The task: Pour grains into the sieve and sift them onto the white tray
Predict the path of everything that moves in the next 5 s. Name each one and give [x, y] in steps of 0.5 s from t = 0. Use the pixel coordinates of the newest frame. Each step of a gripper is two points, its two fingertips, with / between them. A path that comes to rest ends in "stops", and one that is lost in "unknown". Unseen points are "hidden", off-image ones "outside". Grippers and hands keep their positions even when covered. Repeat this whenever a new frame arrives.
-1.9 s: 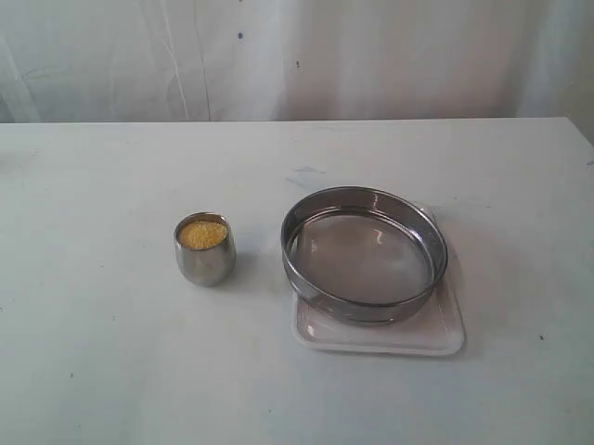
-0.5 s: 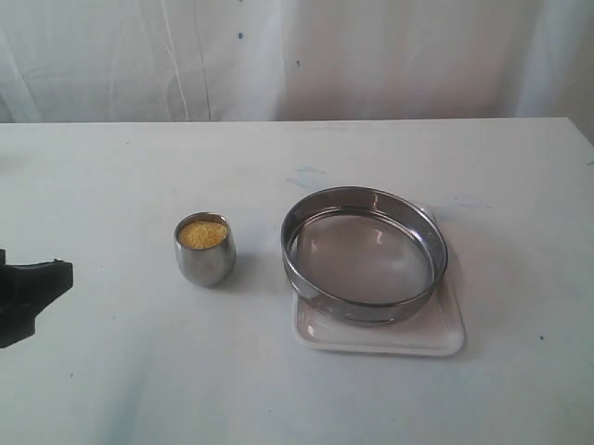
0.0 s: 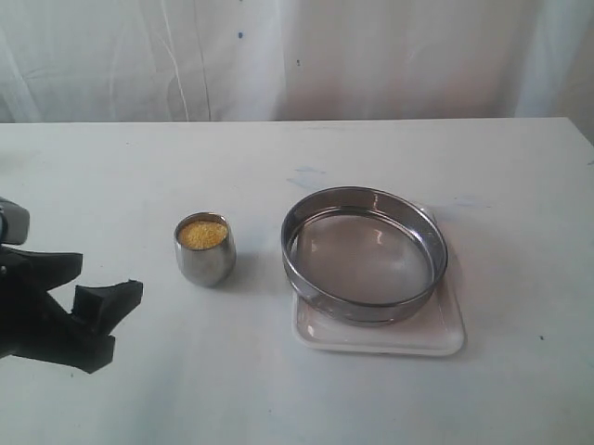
small steel cup: [205, 249] [205, 249] [205, 249] [205, 249] [205, 249] [205, 249] [205, 249] [205, 249] [201, 228] [215, 187] [260, 156]
robot's left gripper: [78, 262]/[141, 283] [120, 271]/[177, 295] [148, 260]/[217, 285] [169, 252]/[235, 272] [170, 245]/[235, 262] [178, 238]/[242, 254] [177, 237]/[241, 253] [183, 236]/[242, 250] [182, 230]/[238, 241] [190, 186]/[248, 207] [243, 113]/[303, 143]

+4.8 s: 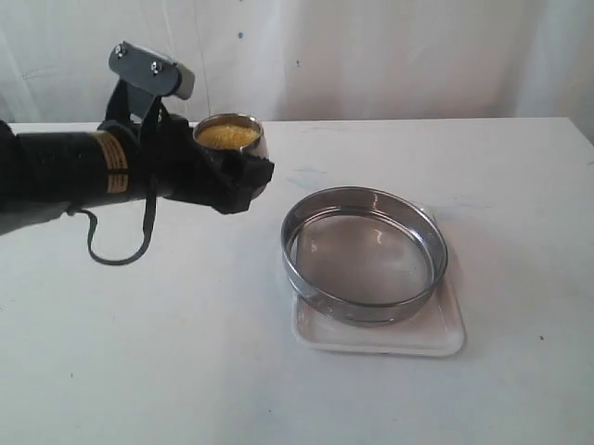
small steel cup: [231, 156] [303, 157] [337, 166] [348, 173] [352, 175] [356, 177] [356, 181] [353, 192] [352, 208] [341, 224] [349, 220]
robot's left gripper: [215, 149]/[273, 171] [294, 133]/[350, 170] [326, 149]/[376, 190] [333, 159]/[381, 202] [337, 161]/[384, 204] [348, 157]/[394, 204] [346, 164]/[394, 209] [338, 177]/[389, 224] [339, 188]/[395, 226] [328, 206]/[369, 262] [345, 189]/[371, 256]

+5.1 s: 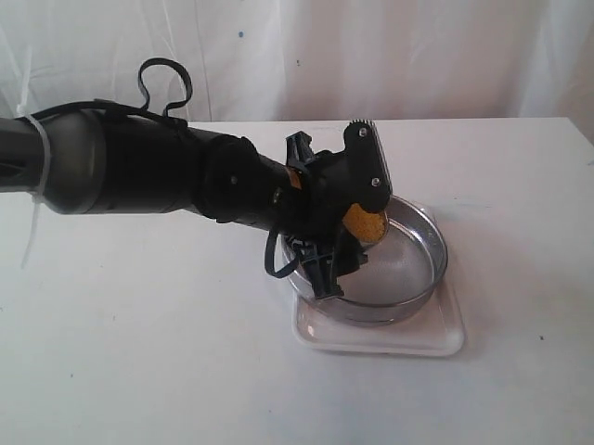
small steel cup: [351, 219] [346, 214] [342, 209] [337, 207] [332, 205] [329, 201] [333, 188] [339, 177] [348, 170] [357, 163] [368, 158]
robot's left gripper: [346, 190]/[370, 257] [329, 179]/[347, 246] [344, 182]/[351, 248] [340, 182]/[337, 247] [340, 178]/[328, 241] [351, 178]/[325, 235] [372, 159]/[326, 201] [374, 162]/[320, 190] [398, 162]/[336, 177] [409, 160]/[343, 172] [408, 152]/[341, 168]

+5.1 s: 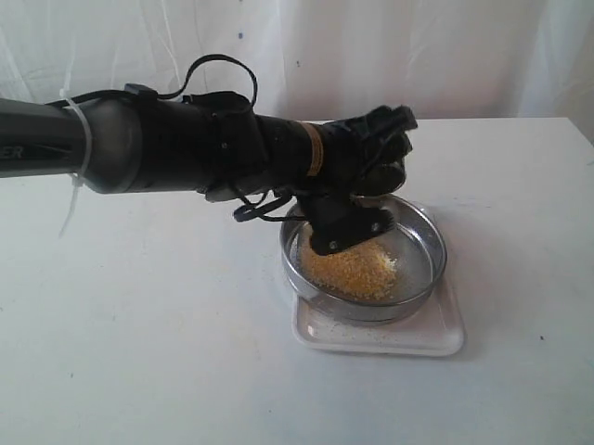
small steel cup: [372, 158] [361, 119] [187, 167] [105, 219] [109, 232] [113, 246] [117, 256] stops
robot's left gripper: [412, 141]/[349, 173] [361, 65]/[379, 153] [170, 144]/[234, 179] [81, 208]/[151, 220] [92, 242]/[157, 256] [98, 250]/[161, 264] [98, 249]/[159, 252] [99, 246]/[160, 250] [95, 248]/[164, 249] [81, 257]/[152, 256] [70, 255]/[143, 255]

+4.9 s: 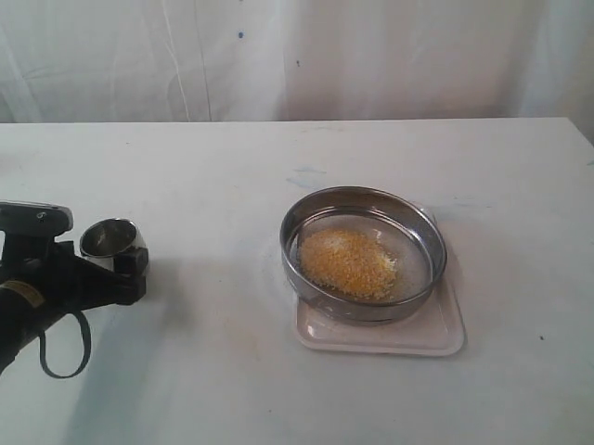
robot's left gripper: [76, 249]/[149, 249] [40, 255]/[113, 252] [124, 221]/[127, 222] [124, 217]/[127, 219] [119, 180]/[122, 181] [121, 150]/[124, 152] [109, 101]/[113, 103] [23, 76]/[27, 78] outside outside outside

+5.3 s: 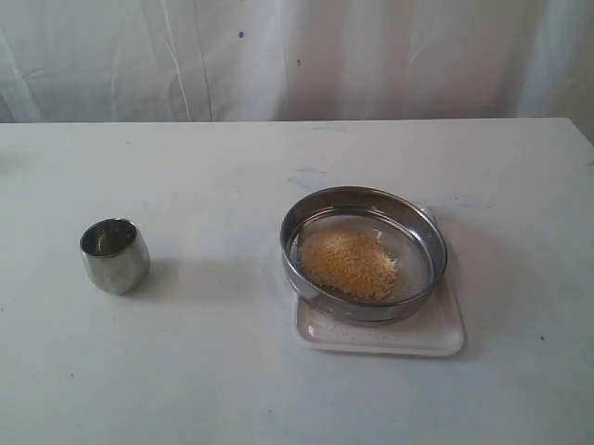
robot's right gripper: outside outside outside outside outside outside outside outside [519, 233]/outside [435, 226]/[497, 220] [429, 249]/[479, 244]

